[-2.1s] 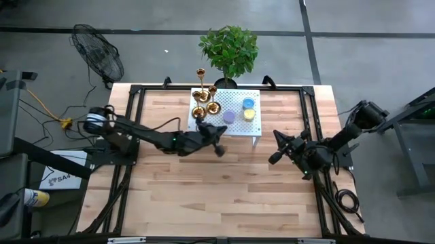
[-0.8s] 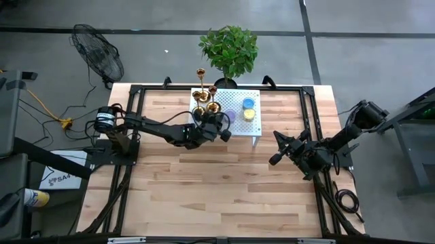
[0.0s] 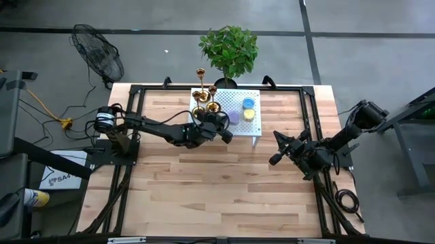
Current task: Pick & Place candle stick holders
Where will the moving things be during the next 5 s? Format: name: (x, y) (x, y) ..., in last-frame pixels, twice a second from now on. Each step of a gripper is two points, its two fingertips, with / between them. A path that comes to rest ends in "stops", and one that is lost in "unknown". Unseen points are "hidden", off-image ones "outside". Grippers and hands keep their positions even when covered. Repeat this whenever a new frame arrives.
robot's left gripper: (226, 116)/(227, 116) (228, 121)/(229, 121) (233, 132)/(233, 133) (237, 128)/(237, 128) (237, 121)/(238, 122) (237, 117)/(237, 118) (234, 121)/(235, 121) (225, 112)/(226, 112) stops

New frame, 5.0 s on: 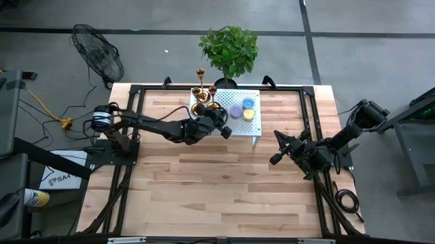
robot's left gripper: (226, 109)/(226, 110) (214, 121)/(215, 122) (195, 134)/(195, 135) (189, 136)/(189, 137) (190, 139)/(190, 140) (184, 136)/(184, 136) (182, 130)/(182, 130) (181, 127)/(181, 128) (181, 125)/(181, 125) (181, 127)/(181, 127) (178, 129)/(178, 129)
robot's right gripper: (274, 131)/(274, 131) (281, 132)/(281, 132) (288, 137)/(288, 137) (294, 152)/(294, 152) (281, 166)/(281, 166) (277, 157)/(277, 157) (278, 152)/(278, 152) (274, 143)/(274, 143) (272, 140)/(272, 140) stops

